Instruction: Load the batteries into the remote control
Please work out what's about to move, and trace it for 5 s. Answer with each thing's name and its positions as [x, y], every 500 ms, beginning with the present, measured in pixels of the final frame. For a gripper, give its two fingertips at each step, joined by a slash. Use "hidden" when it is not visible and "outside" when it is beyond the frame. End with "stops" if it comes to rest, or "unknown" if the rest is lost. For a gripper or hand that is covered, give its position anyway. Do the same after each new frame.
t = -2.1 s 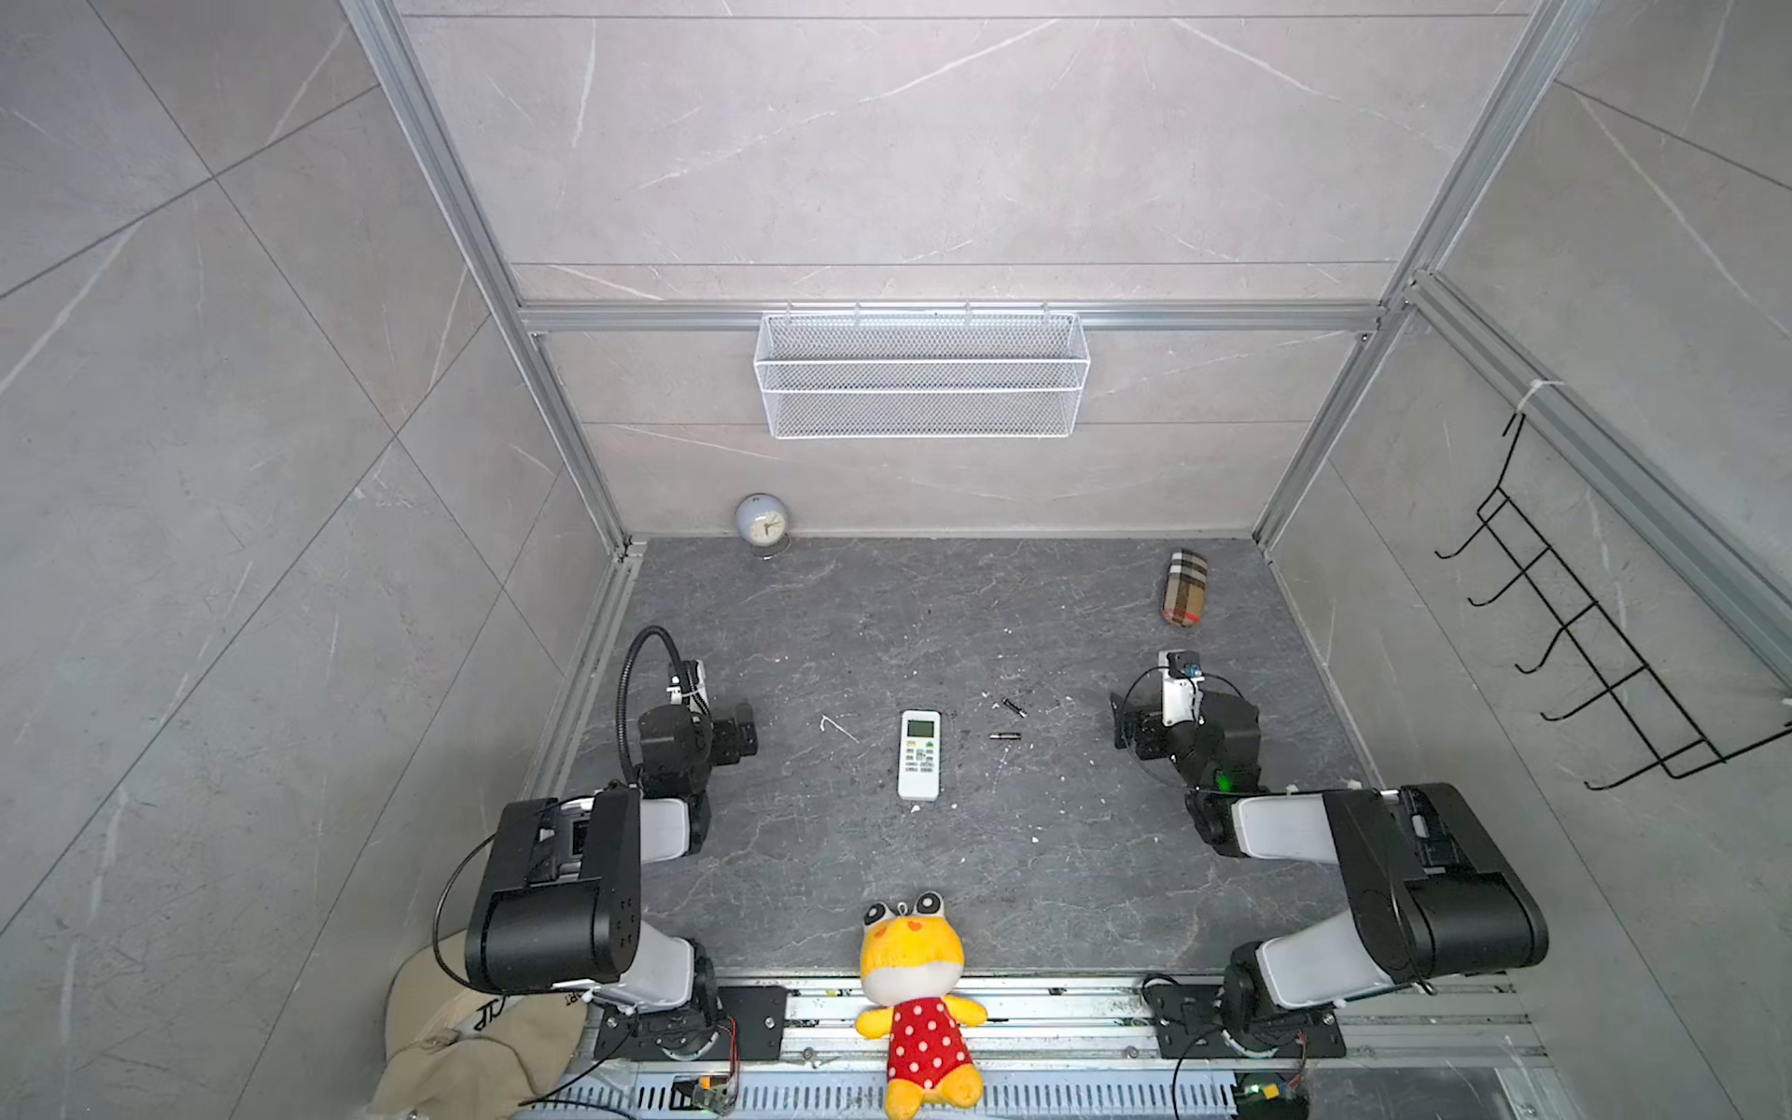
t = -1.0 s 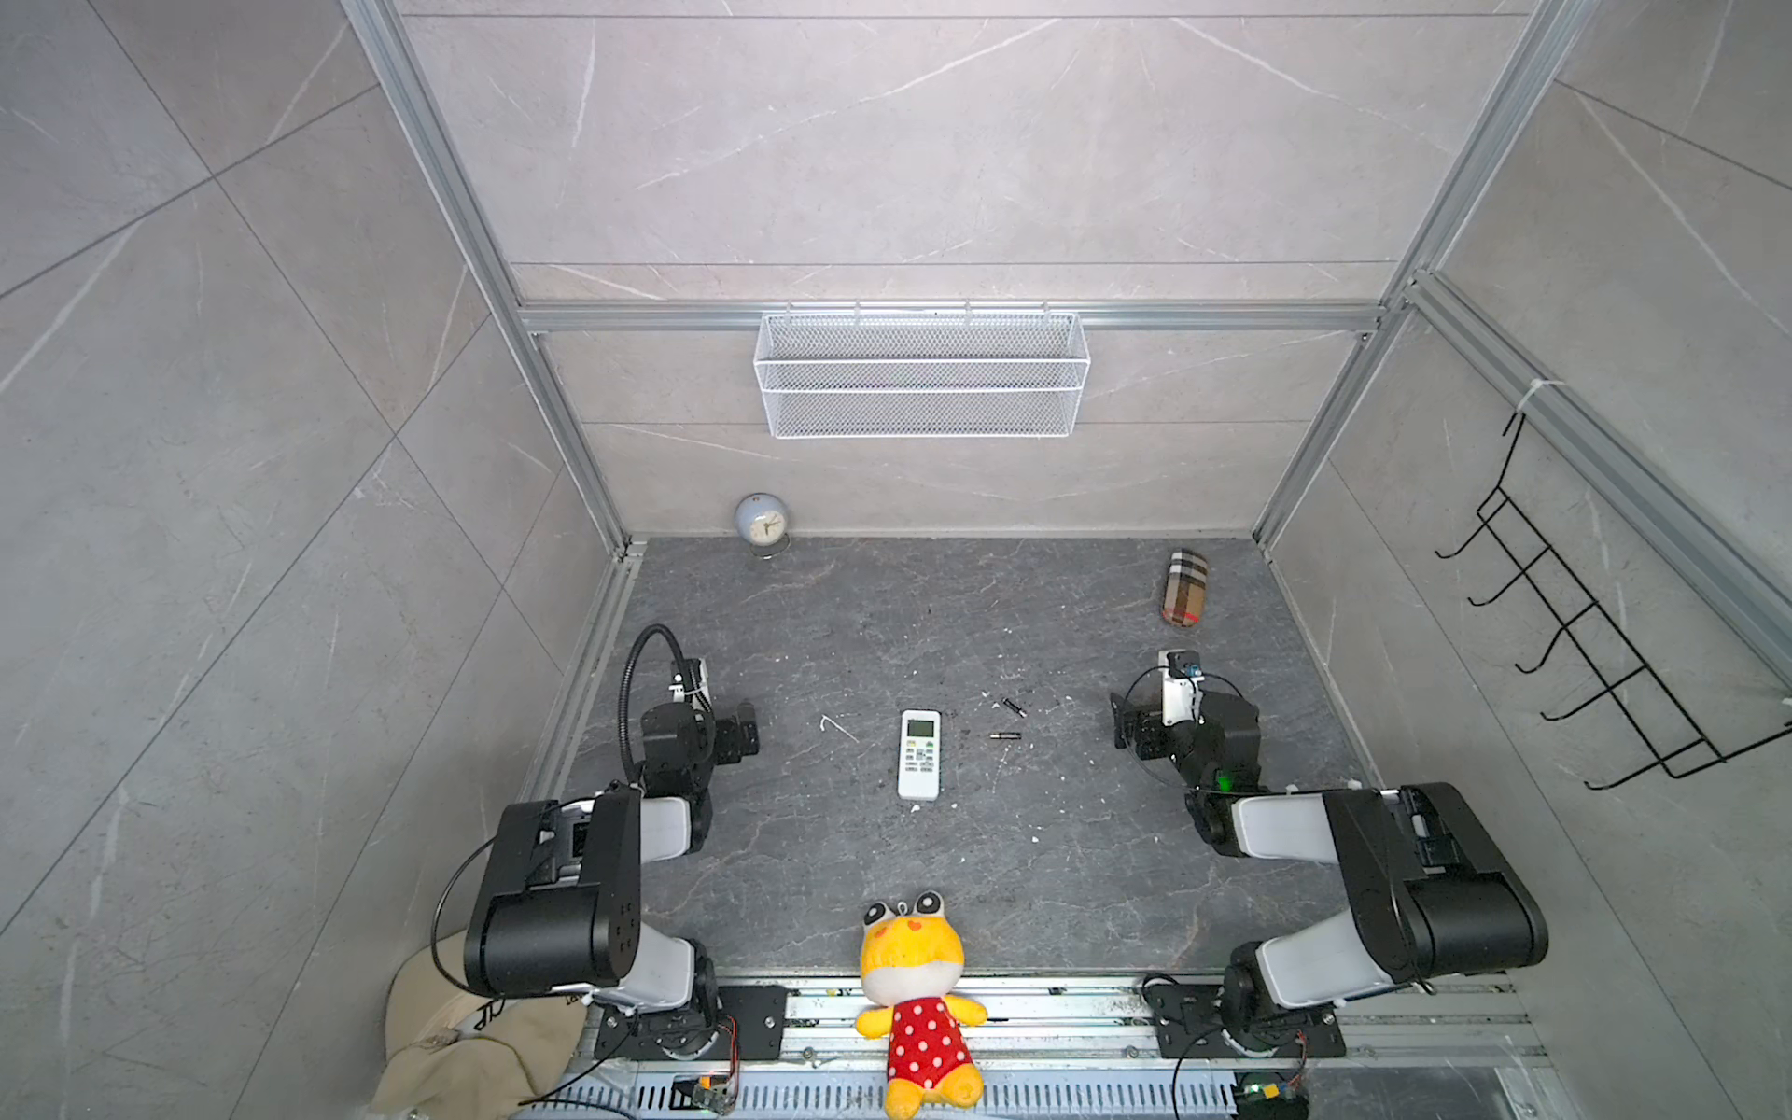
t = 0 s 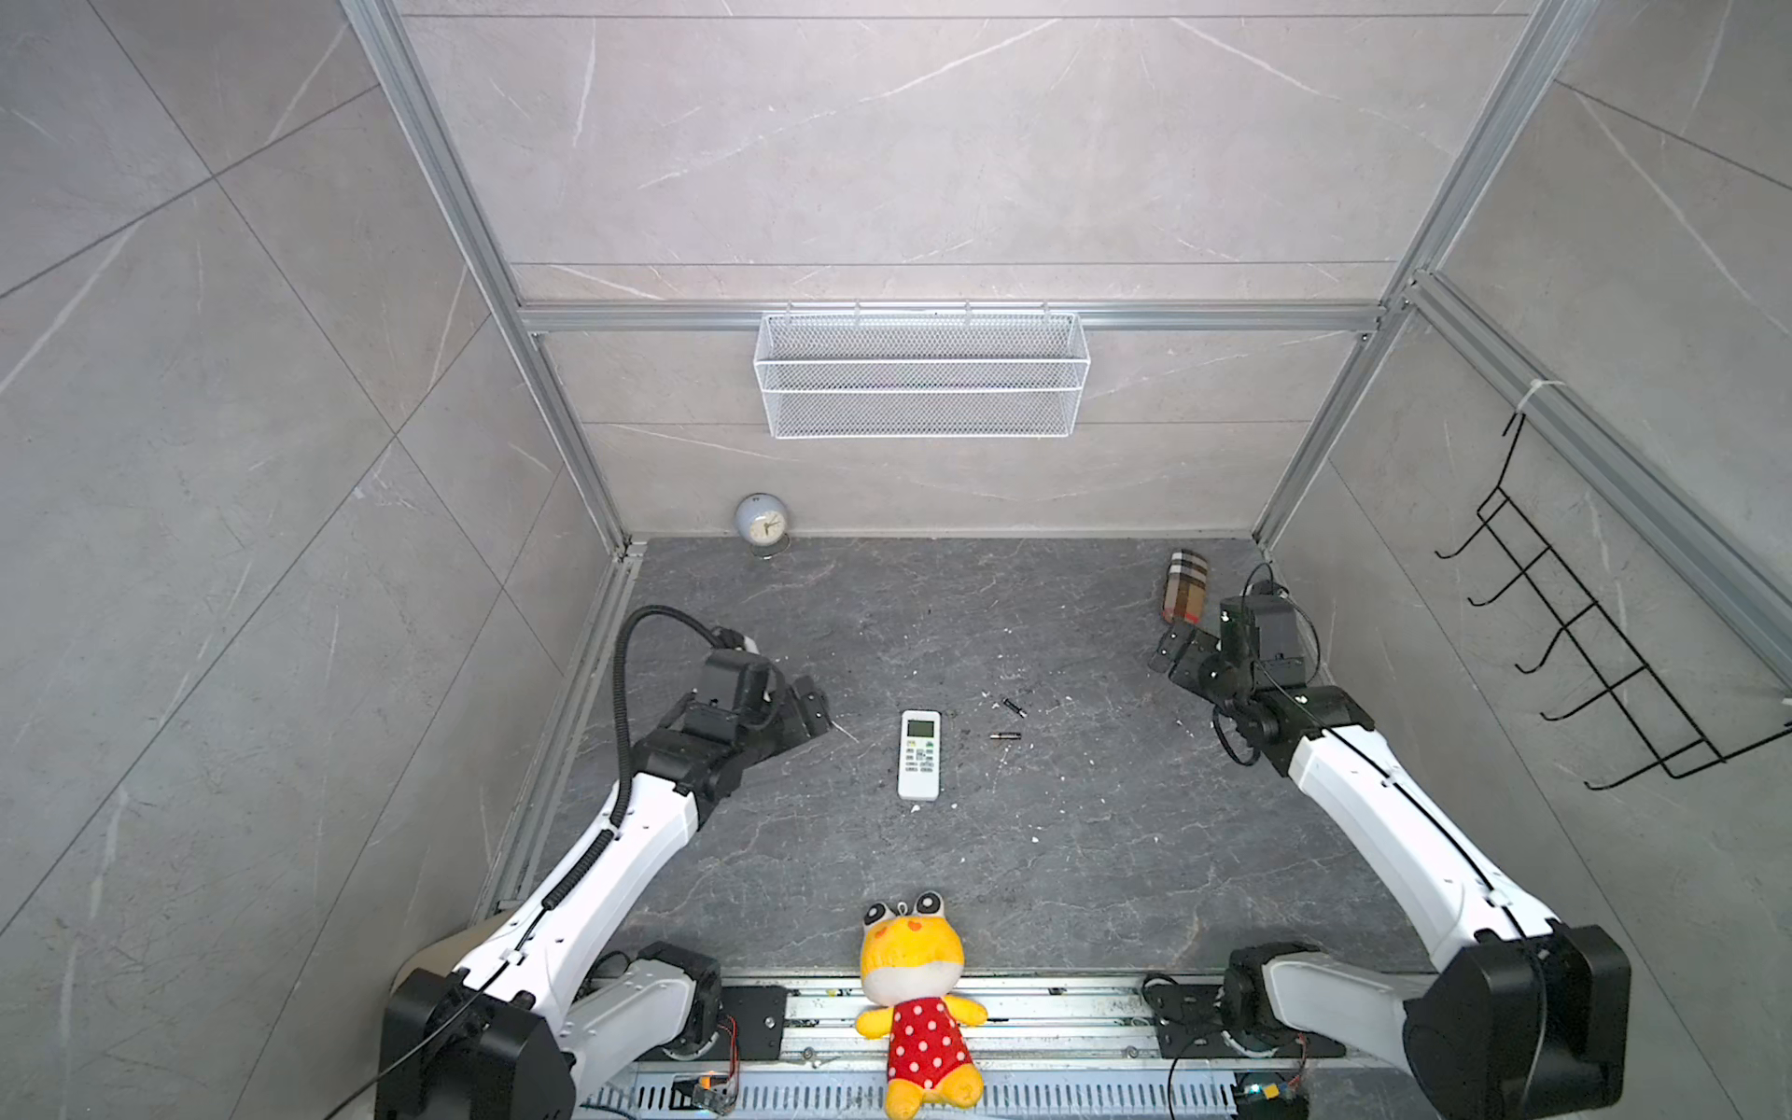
white remote control: [918, 753] [918, 753] [918, 753] [917, 757] [916, 760] [932, 717] [946, 667] [952, 639] [954, 642] [956, 652] [975, 678]
robot's left gripper: [759, 729]/[819, 699] [892, 745]/[956, 747] [882, 736]/[943, 742] [887, 734]/[943, 736] [898, 740]/[935, 738] [921, 709]/[956, 699] [937, 631]/[956, 610] [947, 612]/[959, 590] [950, 618]/[960, 596] [943, 627]/[959, 593] [881, 661]/[909, 625]
robot's right gripper: [1163, 639]/[1232, 674] [1115, 675]/[1175, 703] [1100, 680]/[1155, 701] [1090, 692]/[1139, 711] [1085, 689]/[1133, 708] [1053, 690]/[1087, 711] [991, 667]/[1001, 690] [957, 644]/[958, 668] [946, 643]/[945, 660] [938, 659]/[942, 673] [962, 707]/[991, 702]

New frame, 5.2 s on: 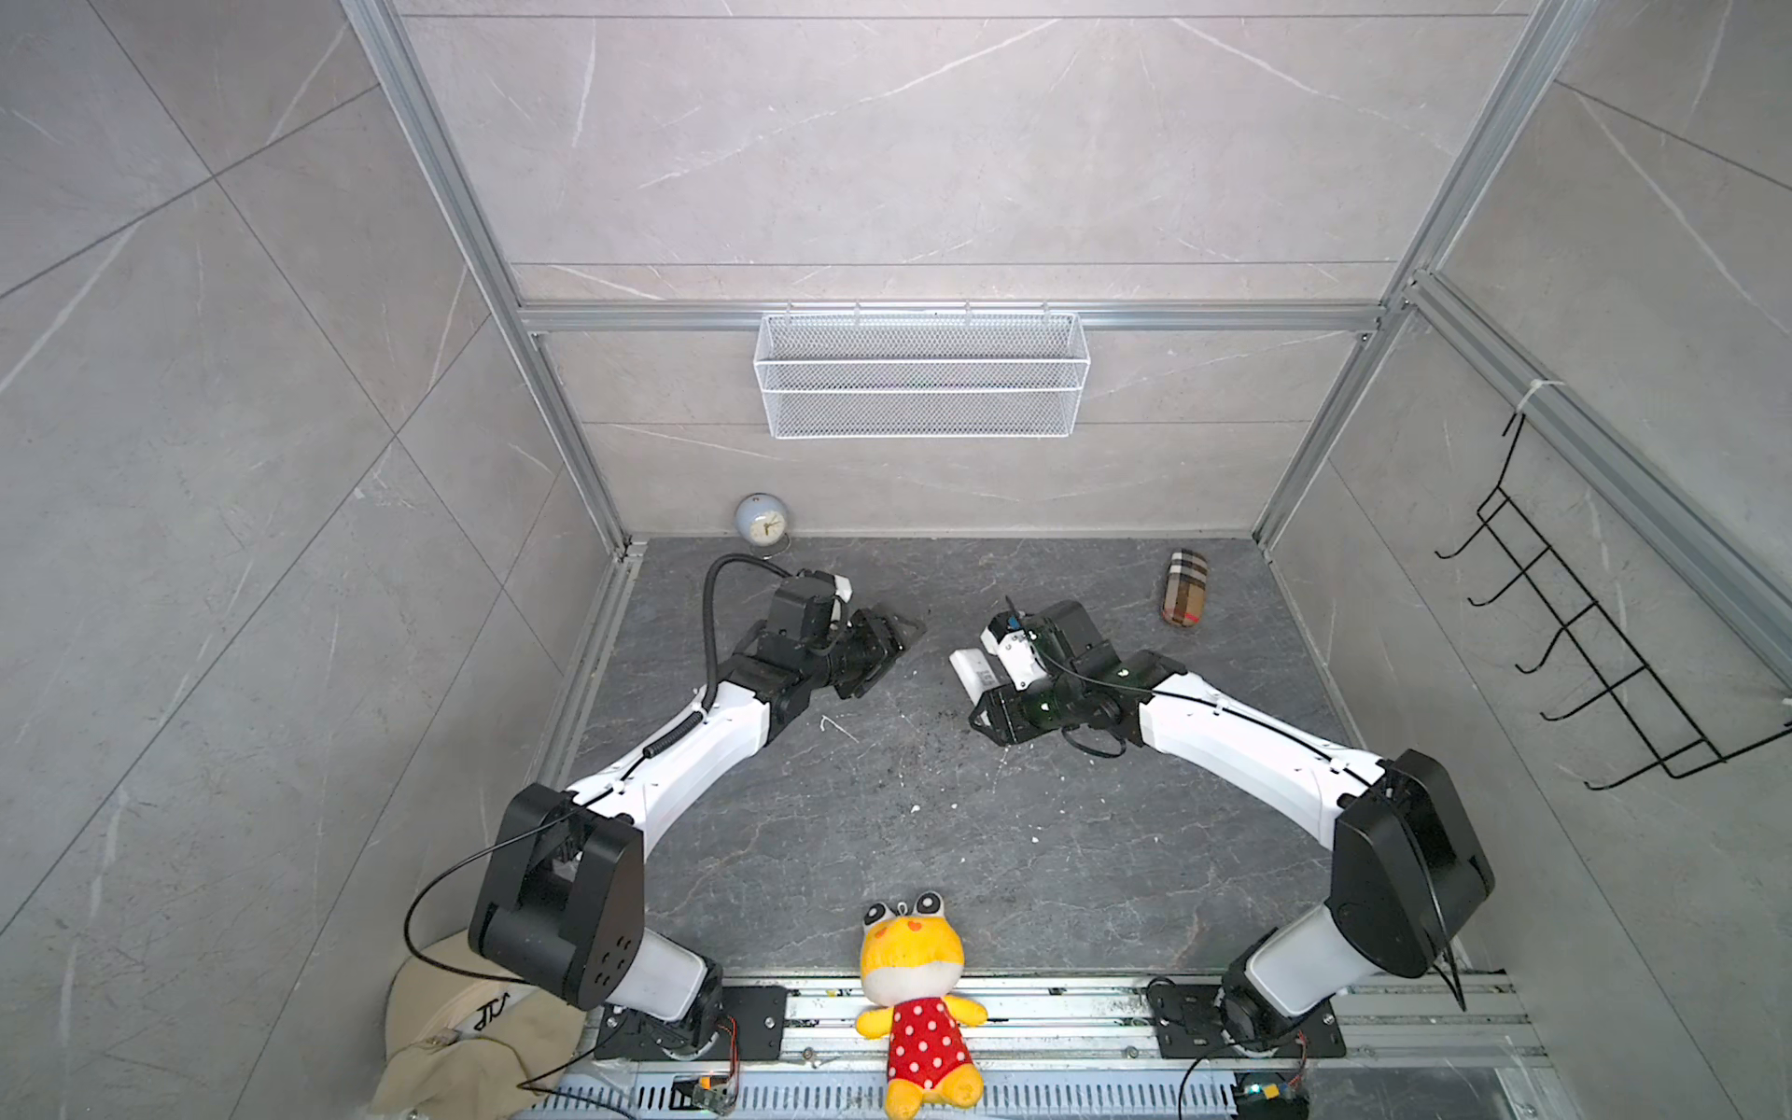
white remote control: [983, 689] [972, 692] [958, 683] [943, 683] [928, 683] [913, 684] [899, 686] stops
robot's left gripper: [895, 660]/[924, 630] [933, 669]/[958, 648] [940, 664]/[954, 651] [940, 670]/[946, 663] [908, 672]/[912, 665] [890, 666]/[892, 660] [874, 666]/[876, 659] [869, 676]/[870, 669] stops
robot's right gripper: [973, 722]/[1004, 710] [957, 725]/[989, 710] [943, 712]/[974, 698] [932, 719]/[982, 698] [958, 691]/[1020, 682] [939, 685]/[976, 706] [920, 679]/[940, 705] [911, 686]/[929, 711] [902, 690]/[919, 713] stops

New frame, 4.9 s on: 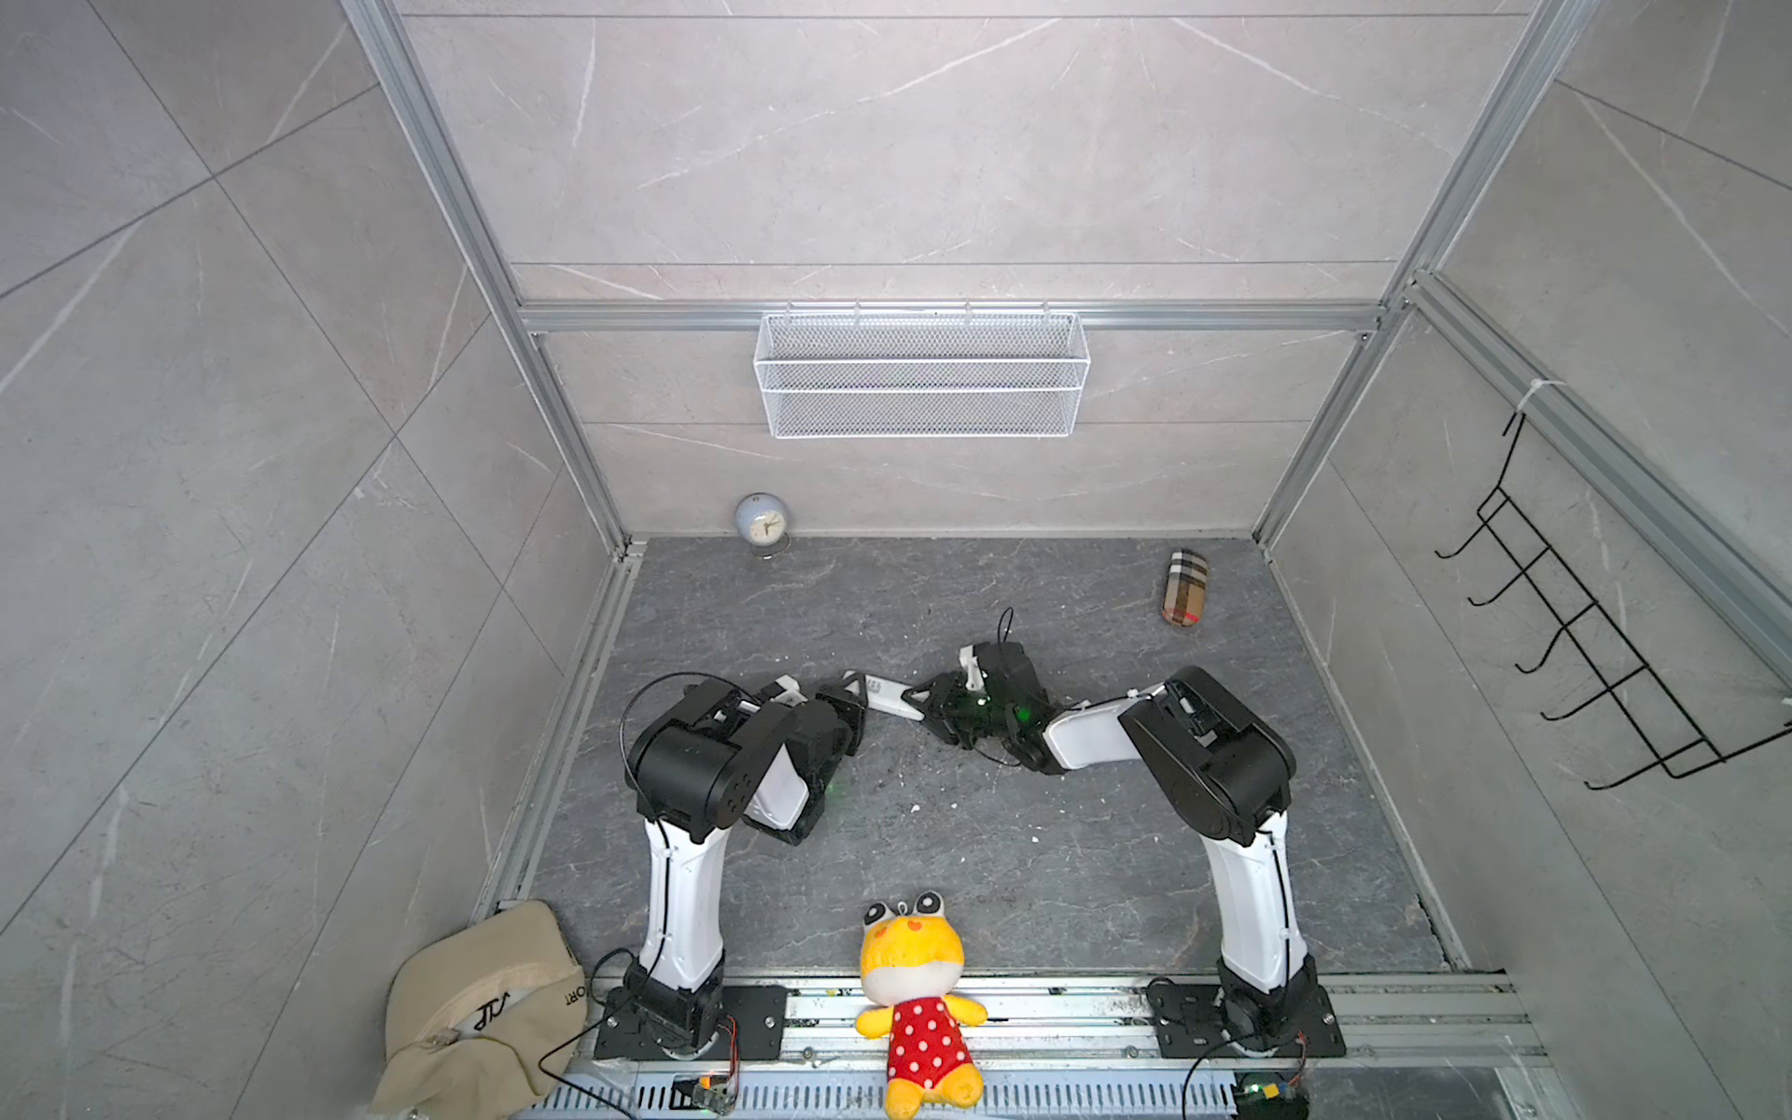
robot's right gripper: [902, 697]/[914, 713] [911, 700]/[922, 713] [925, 711]/[937, 723] [919, 700]/[950, 722] [905, 690]/[927, 719] [905, 692]/[919, 713] [909, 702]/[919, 714] [917, 706]/[928, 717] [921, 711]/[933, 721] [936, 719]/[952, 727] [924, 710]/[957, 725]

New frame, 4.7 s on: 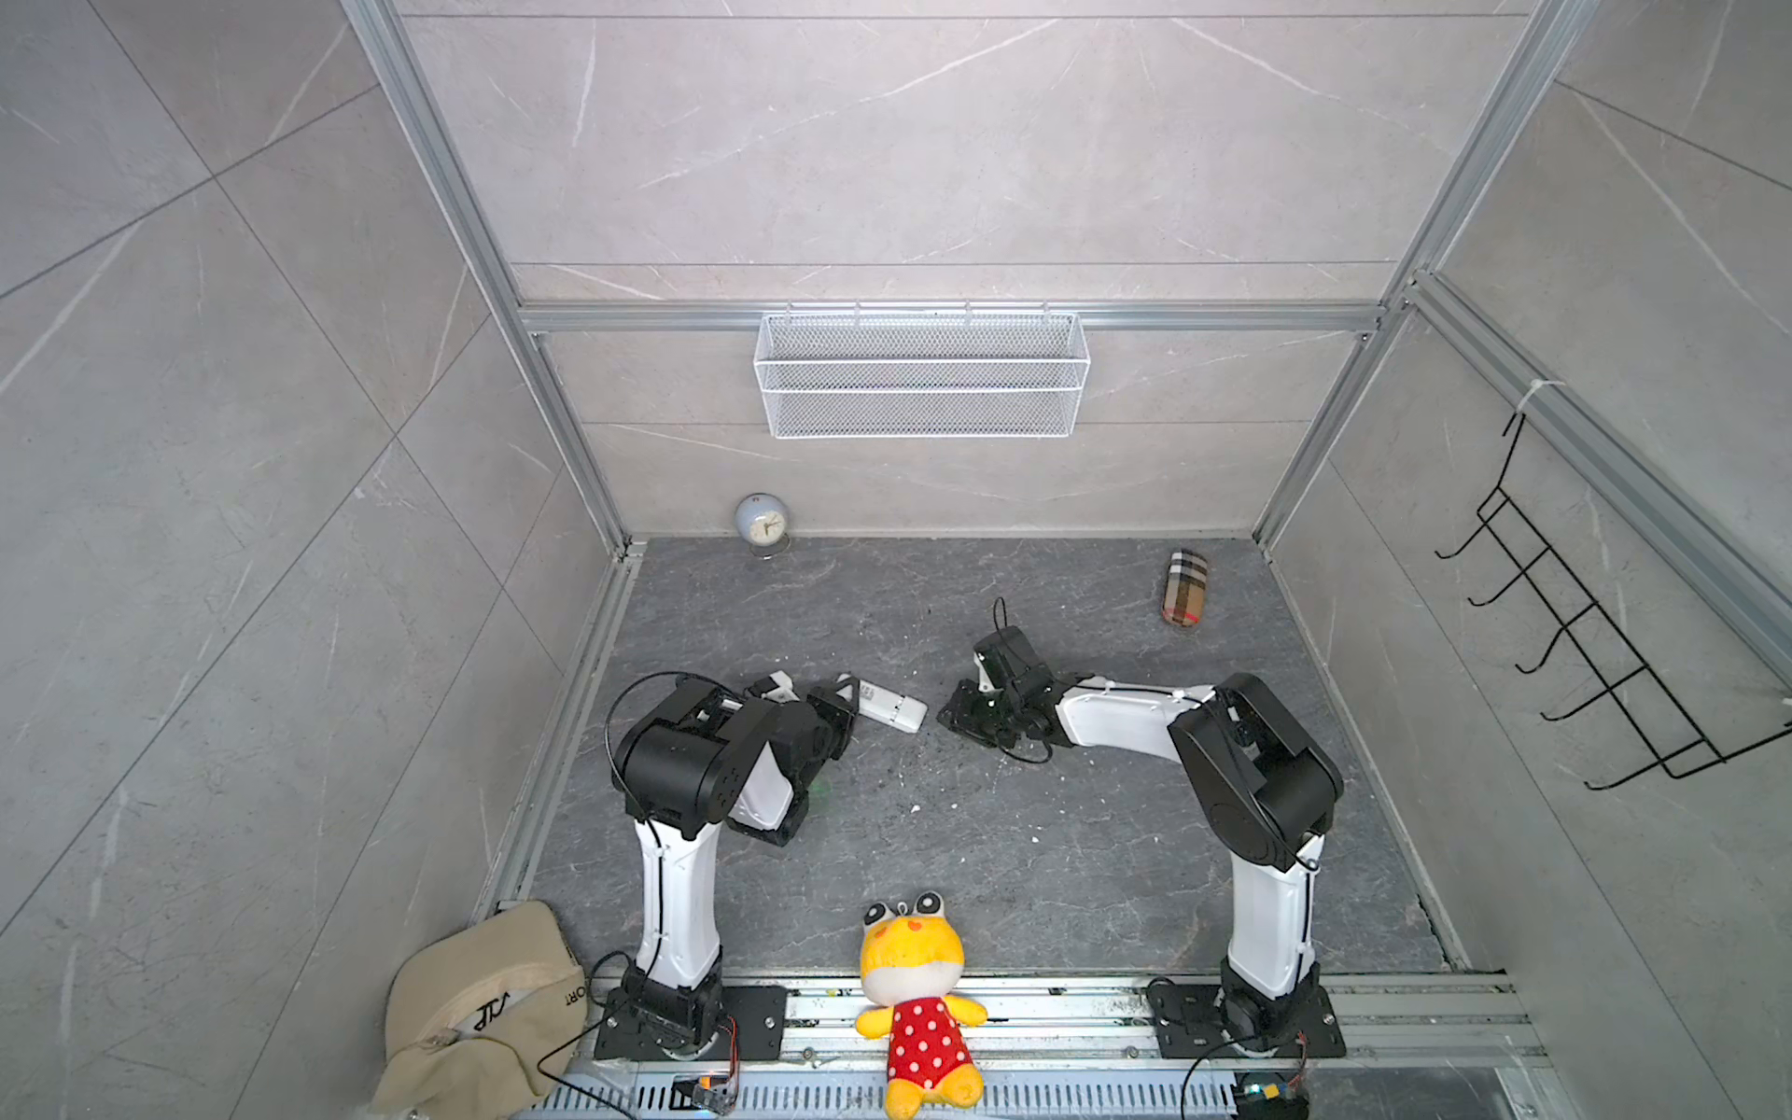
white remote control: [882, 703] [882, 700] [879, 692] [878, 693] [876, 694] [882, 703] [879, 701] [880, 697] [890, 683] [902, 661] [896, 652]
white battery cover: [910, 714] [910, 714] [907, 703] [906, 703] [904, 703] [913, 711] [932, 713] [948, 716] stops
robot's left gripper: [856, 690]/[857, 682] [857, 687]/[858, 680] [855, 682]/[856, 674] [854, 682]/[855, 674] [852, 686]/[853, 678] [857, 690]/[858, 683] [857, 682]/[860, 675] [854, 680]/[858, 673] [866, 662]/[870, 655] [880, 645]/[880, 638] [881, 637]/[881, 630]
robot's right gripper: [940, 718]/[958, 725] [910, 700]/[946, 723] [898, 700]/[922, 724] [892, 698]/[915, 721] [899, 702]/[909, 713] [907, 711]/[920, 721] [925, 719]/[944, 729] [938, 727]/[977, 740] [940, 711]/[978, 725] [912, 666]/[933, 692] [903, 653]/[912, 669]

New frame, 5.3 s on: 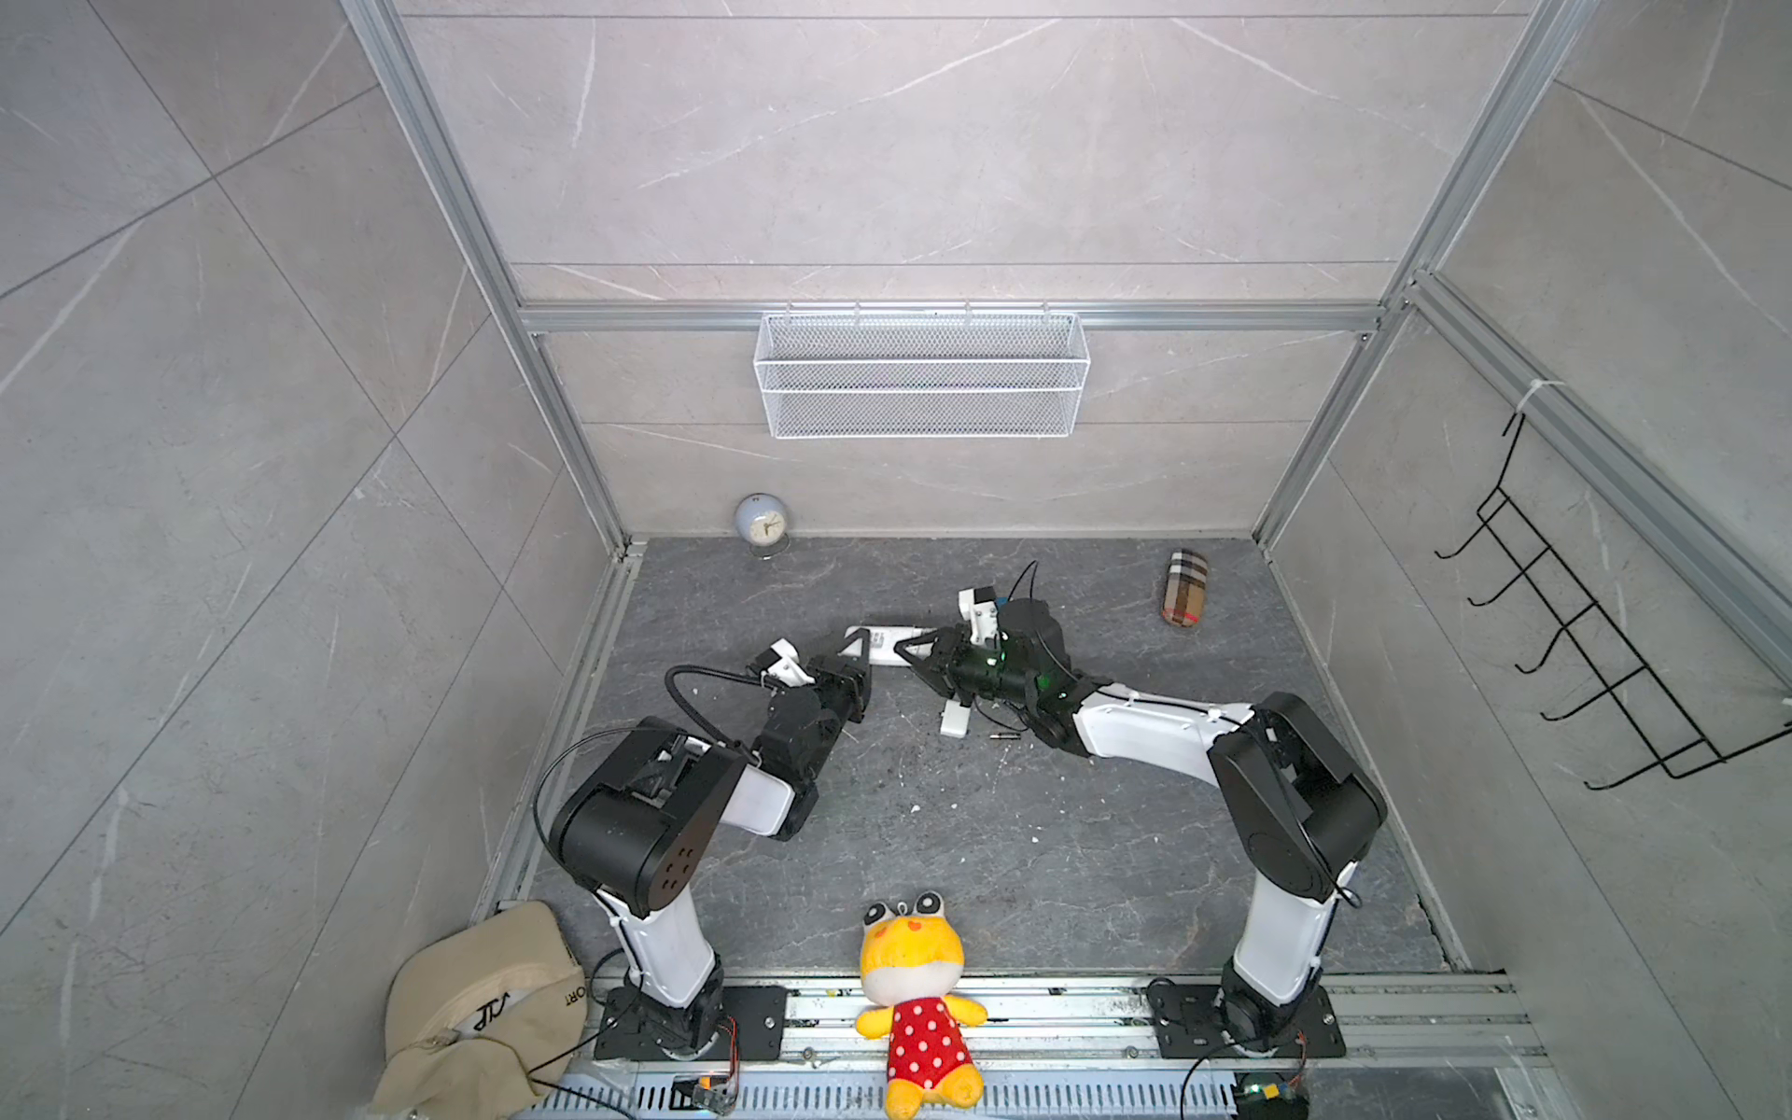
white remote control: [893, 647] [894, 646] [896, 644] [891, 651] [887, 657] [882, 664] [859, 672] stops
robot's right gripper: [896, 647]/[901, 657] [900, 647]/[904, 654] [896, 644]/[899, 653] [896, 644]/[900, 652] [896, 654]/[899, 662] [891, 654]/[905, 680] [983, 689]/[1021, 694] [1006, 714]/[1034, 714] [997, 728]/[1024, 724] [999, 741]/[1028, 731] [992, 749]/[1023, 734]

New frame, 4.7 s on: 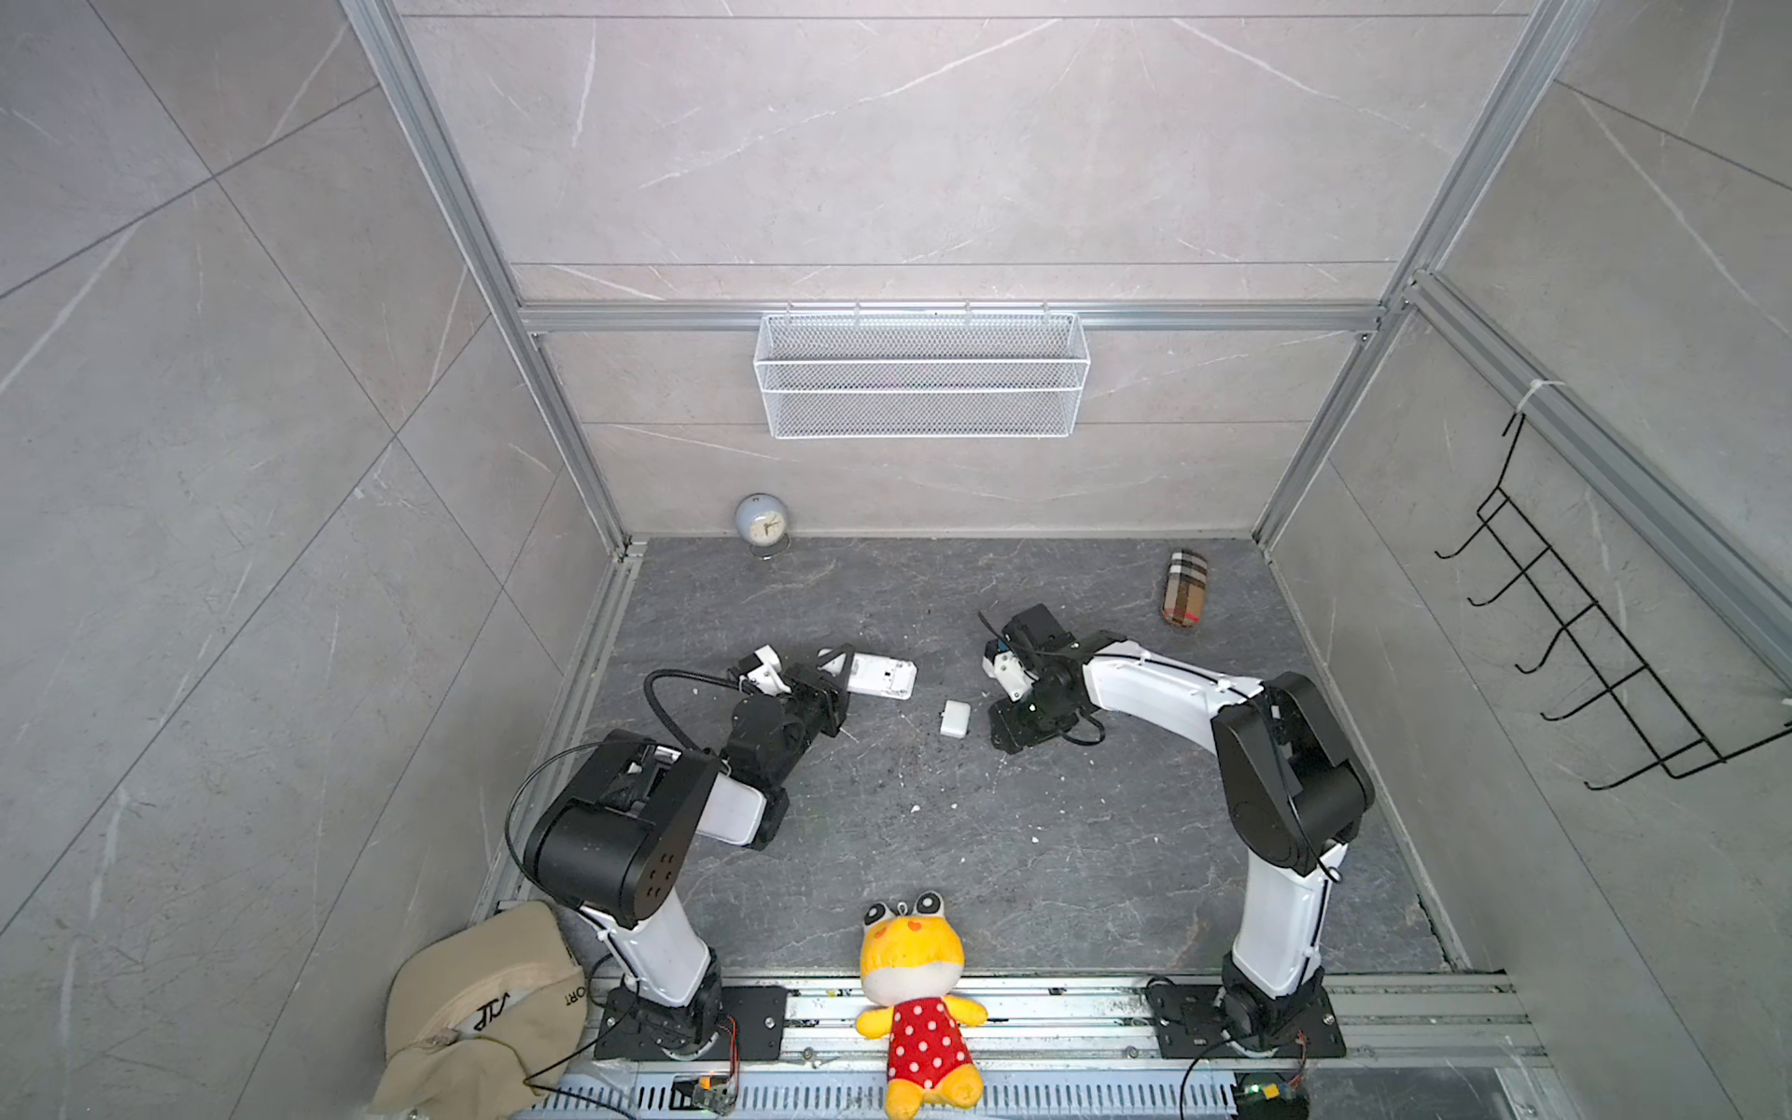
white remote control: [868, 672] [868, 672] [868, 672] [873, 670] [882, 671] [888, 672] [888, 672] [888, 665] [890, 659] stops
small black battery: hidden hidden hidden hidden hidden [1008, 736] [1008, 736] [1008, 725] [1004, 696] hidden hidden
robot's left gripper: [853, 656]/[852, 648] [853, 655]/[853, 648] [854, 656]/[853, 648] [857, 651]/[855, 644] [868, 653]/[867, 646] [872, 652]/[871, 645] [871, 652]/[871, 645] [871, 647]/[870, 640] [874, 641]/[874, 634] [887, 632]/[887, 626] [887, 625]/[887, 619]
robot's right gripper: [995, 744]/[1025, 732] [992, 747]/[1023, 732] [993, 743]/[1019, 729] [1001, 738]/[1013, 733] [1013, 731]/[1030, 727] [1015, 731]/[1027, 727] [1014, 731]/[1024, 728] [1015, 724]/[1025, 722] [1004, 670]/[1015, 669] [960, 649]/[971, 650] [937, 634]/[950, 635]

